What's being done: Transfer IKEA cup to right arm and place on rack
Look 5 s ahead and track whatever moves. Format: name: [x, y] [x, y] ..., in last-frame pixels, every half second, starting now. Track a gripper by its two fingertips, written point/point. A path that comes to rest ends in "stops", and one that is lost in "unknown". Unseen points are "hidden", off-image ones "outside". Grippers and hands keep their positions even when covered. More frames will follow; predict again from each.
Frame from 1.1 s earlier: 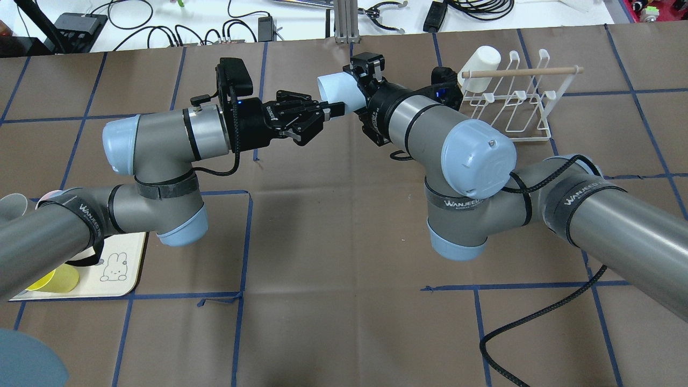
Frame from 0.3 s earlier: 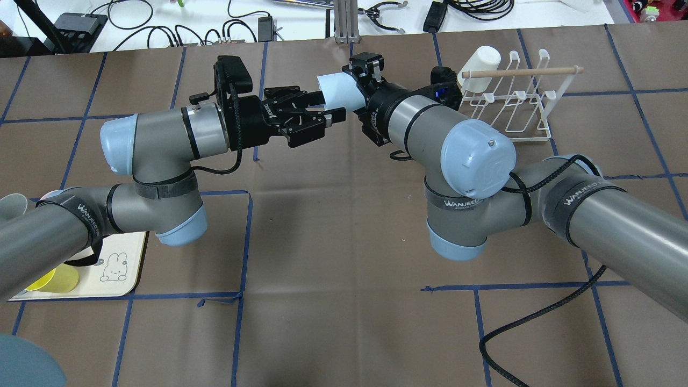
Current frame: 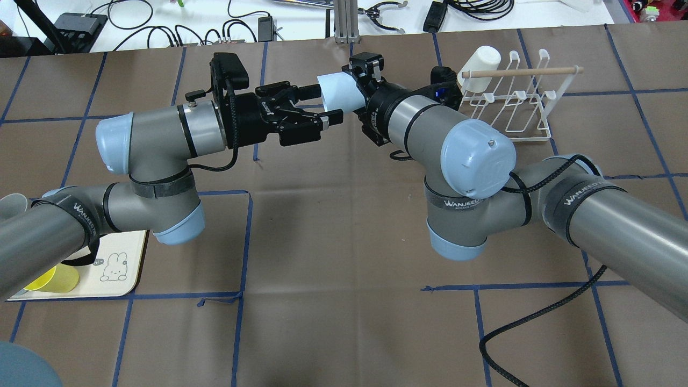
light blue cup: [342, 92] [352, 82] [385, 63] [444, 46] [490, 37] [525, 34] [560, 30] [577, 26] [565, 26] [552, 30] [546, 44]
robot's left gripper: [322, 91]/[342, 113] [279, 74]/[300, 94] [247, 60]/[270, 71] [218, 46]/[249, 43] [204, 82]/[244, 76] [169, 116]/[218, 109] [154, 127]/[207, 120] [156, 133]/[209, 126] [161, 131]/[214, 125] [156, 126]/[210, 122] [156, 125]/[209, 121]
robot's right gripper: [348, 69]/[353, 103] [352, 63]/[357, 97] [391, 34]/[398, 67] [439, 17]/[460, 38] [487, 20]/[516, 25] [527, 17]/[559, 14] [550, 13]/[581, 7] [562, 13]/[593, 7] [548, 15]/[578, 9] [536, 21]/[565, 15] [529, 37]/[557, 32]

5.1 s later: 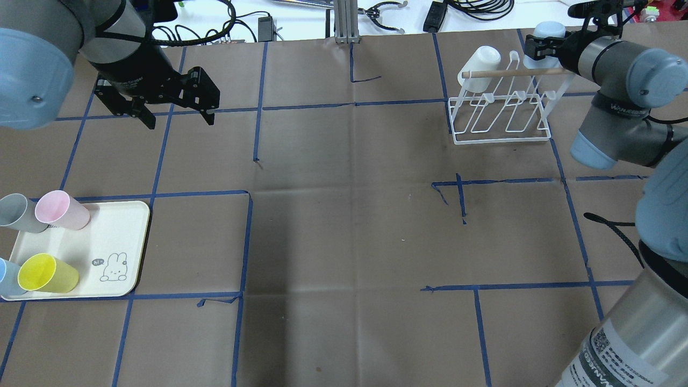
light blue cup: [545, 47] [538, 67] [536, 69] [536, 69] [536, 69] [536, 69] hidden hidden [536, 69] stops
robot's right gripper: [529, 38]/[557, 34] [528, 36]/[567, 30] [539, 17]/[581, 11] [538, 37]/[579, 37] [508, 75]/[556, 76] [494, 124]/[554, 124] [461, 175]/[521, 171] [473, 181]/[533, 178] [484, 169]/[546, 168] stops

